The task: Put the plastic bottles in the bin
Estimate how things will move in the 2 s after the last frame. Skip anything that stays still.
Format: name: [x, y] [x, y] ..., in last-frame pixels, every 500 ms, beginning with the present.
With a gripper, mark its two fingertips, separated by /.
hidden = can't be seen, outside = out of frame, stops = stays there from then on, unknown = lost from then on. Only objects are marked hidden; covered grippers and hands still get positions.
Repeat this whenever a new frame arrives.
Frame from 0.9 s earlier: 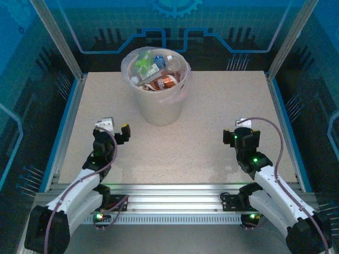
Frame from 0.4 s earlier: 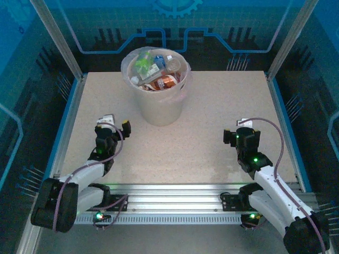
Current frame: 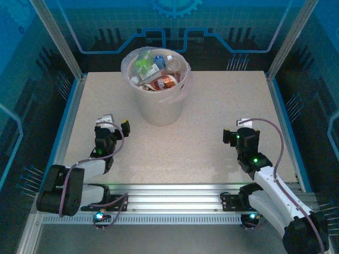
robot's left gripper: [105, 123]/[124, 120] [106, 123]/[123, 121] [112, 117]/[129, 117] stops
robot's right gripper: [229, 129]/[250, 130] [227, 129]/[247, 129] [227, 126]/[246, 126] [220, 123]/[238, 121] [215, 120]/[232, 115]

